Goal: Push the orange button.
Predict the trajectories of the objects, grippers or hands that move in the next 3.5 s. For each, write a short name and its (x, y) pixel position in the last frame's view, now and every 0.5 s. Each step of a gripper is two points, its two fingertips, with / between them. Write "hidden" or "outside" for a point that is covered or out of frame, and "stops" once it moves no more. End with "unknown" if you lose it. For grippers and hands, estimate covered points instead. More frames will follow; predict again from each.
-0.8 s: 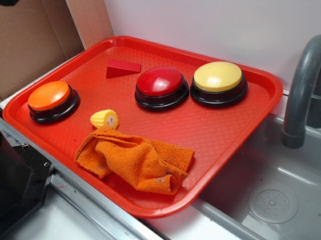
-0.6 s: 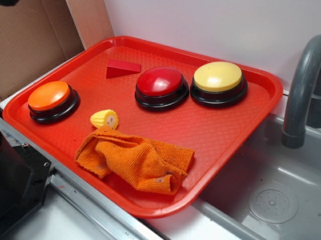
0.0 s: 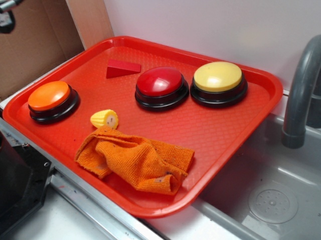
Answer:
robot's right gripper: outside/(16, 39) (14, 67)/(39, 75) (35, 90)/(59, 102) (38, 92)/(62, 104) (27, 83)/(50, 93) (13, 64)/(39, 71) (5, 49)/(32, 56) (0, 40)/(28, 46)

